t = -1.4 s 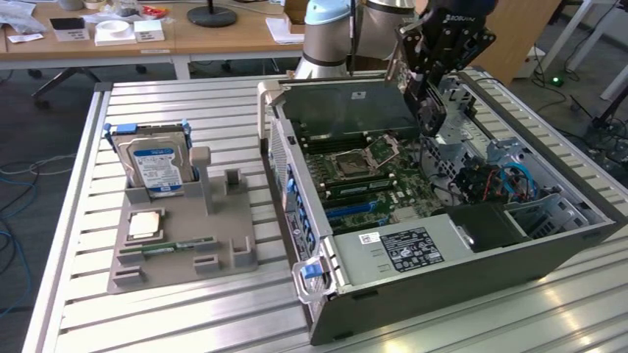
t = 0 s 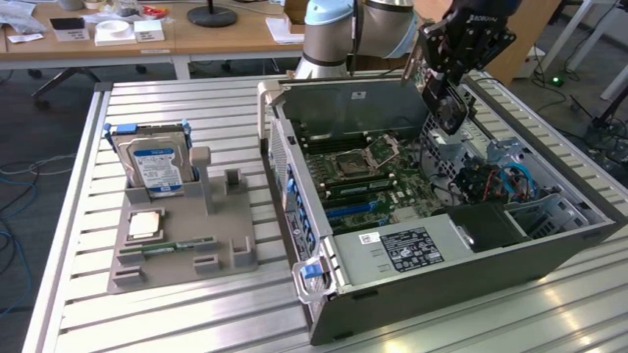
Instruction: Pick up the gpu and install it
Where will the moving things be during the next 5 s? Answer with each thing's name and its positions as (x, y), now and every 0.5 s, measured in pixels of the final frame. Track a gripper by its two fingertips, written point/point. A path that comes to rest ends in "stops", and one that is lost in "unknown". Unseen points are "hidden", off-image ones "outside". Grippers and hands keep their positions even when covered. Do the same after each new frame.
black graphics card: (436, 84) (436, 84) (439, 84) (445, 83) (451, 82) (453, 82) (455, 82) (458, 82) stops
gripper: (445, 91)/(435, 92) (445, 91)/(436, 91) (447, 91)/(437, 91) (454, 90)/(445, 91) (461, 90)/(452, 90) (464, 89)/(455, 90) (465, 89)/(455, 90) (469, 89)/(460, 89) stops

